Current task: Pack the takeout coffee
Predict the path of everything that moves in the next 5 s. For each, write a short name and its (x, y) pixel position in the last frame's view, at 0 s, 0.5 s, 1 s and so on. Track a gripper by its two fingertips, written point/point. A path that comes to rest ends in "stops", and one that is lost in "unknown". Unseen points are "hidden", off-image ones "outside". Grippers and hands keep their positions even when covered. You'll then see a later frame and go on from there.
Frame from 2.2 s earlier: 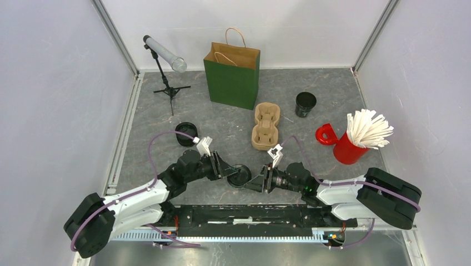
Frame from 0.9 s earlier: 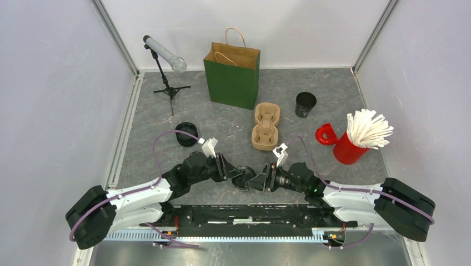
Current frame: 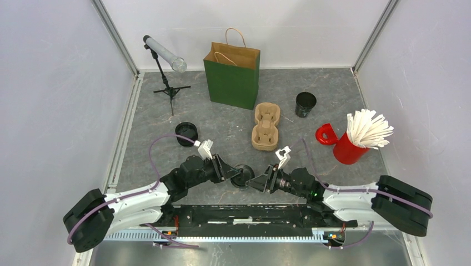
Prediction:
robot's right gripper: (247, 183)/(252, 181) (251, 176)/(260, 172) (249, 169)/(255, 165) (252, 174)/(255, 172) (252, 174)/(258, 170) (249, 179)/(252, 175) (244, 184)/(246, 181) (246, 182)/(248, 179) (246, 181)/(248, 178) stops

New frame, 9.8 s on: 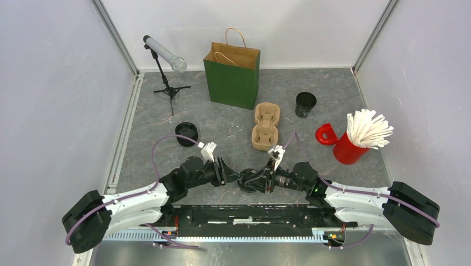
black lidded coffee cup: (249, 181) (247, 179) (247, 179) (247, 180) (247, 181) (248, 181) (248, 181) (249, 179) (270, 169) (296, 152) (302, 150)
robot's left gripper: (236, 177)/(242, 176) (235, 166)/(245, 166) (202, 142)/(221, 143) (189, 151)/(209, 154) (186, 152)/(206, 155) stops
robot's right gripper: (245, 183)/(247, 180) (244, 183)/(248, 176) (241, 178)/(252, 161) (243, 183)/(255, 165) (242, 183)/(253, 165) (241, 183)/(252, 165) (240, 186)/(252, 168) (241, 183)/(252, 167) (264, 170)/(279, 158) (289, 146)/(308, 141) (290, 142)/(310, 137)

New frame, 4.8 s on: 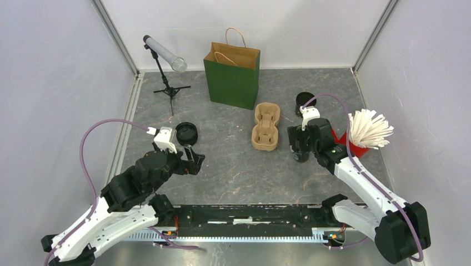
robot's right gripper: (290, 142)/(310, 137) (292, 142)/(312, 137) (291, 133)/(312, 128) (275, 77)/(290, 79) (255, 48)/(270, 49) (251, 59)/(262, 59) (254, 61)/(259, 61) (238, 71)/(245, 70) (244, 75)/(256, 67) (254, 65)/(264, 55) (254, 78)/(261, 63)

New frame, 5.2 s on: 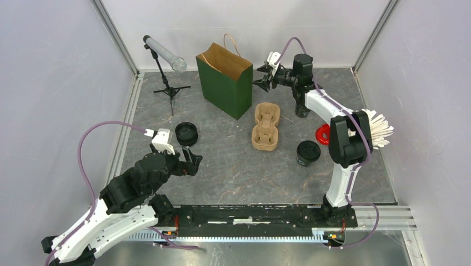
green paper bag: (225, 81) (225, 81) (223, 83) (222, 91) (222, 104) (215, 125) (215, 134) (220, 137) stops
robot's left gripper: (181, 153)/(201, 155) (180, 153)/(201, 155) (180, 153)/(201, 155) (180, 153)/(201, 155) (178, 152)/(199, 154) (174, 145)/(194, 144) (181, 138)/(199, 137) (194, 126)/(210, 126) (198, 111)/(214, 111) (215, 113)/(234, 118) (194, 104)/(217, 106)
robot's right gripper: (253, 82)/(257, 70) (249, 80)/(252, 70) (247, 78)/(248, 77) (249, 90)/(249, 90) (245, 103)/(245, 103) (245, 123)/(245, 123) (246, 129)/(246, 129) (246, 132)/(246, 132) (244, 127)/(244, 127) (250, 140)/(256, 133) (258, 133)/(276, 122)

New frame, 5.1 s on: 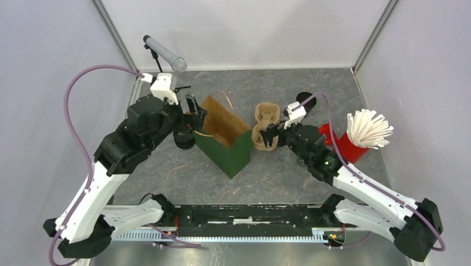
brown pulp cup carrier: (266, 126) (266, 126) (266, 126) (266, 126) (266, 126) (266, 126) (267, 125) (267, 124) (270, 110) (273, 92) (259, 79)
robot's left gripper: (182, 109)/(205, 111) (184, 128)/(200, 129) (207, 128)/(209, 129) (202, 134)/(219, 133) (182, 132)/(201, 124) (182, 123)/(199, 111) (182, 120)/(199, 109) (181, 121)/(198, 110) (180, 122)/(197, 111) (182, 123)/(199, 112) (189, 127)/(202, 118)
robot's right gripper: (261, 130)/(279, 122) (265, 121)/(277, 118) (264, 116)/(274, 114) (264, 114)/(274, 112) (266, 119)/(276, 118) (262, 121)/(273, 121) (261, 123)/(271, 122) (265, 121)/(271, 120) (266, 115)/(272, 114) (274, 88)/(281, 87) (252, 78)/(259, 75)

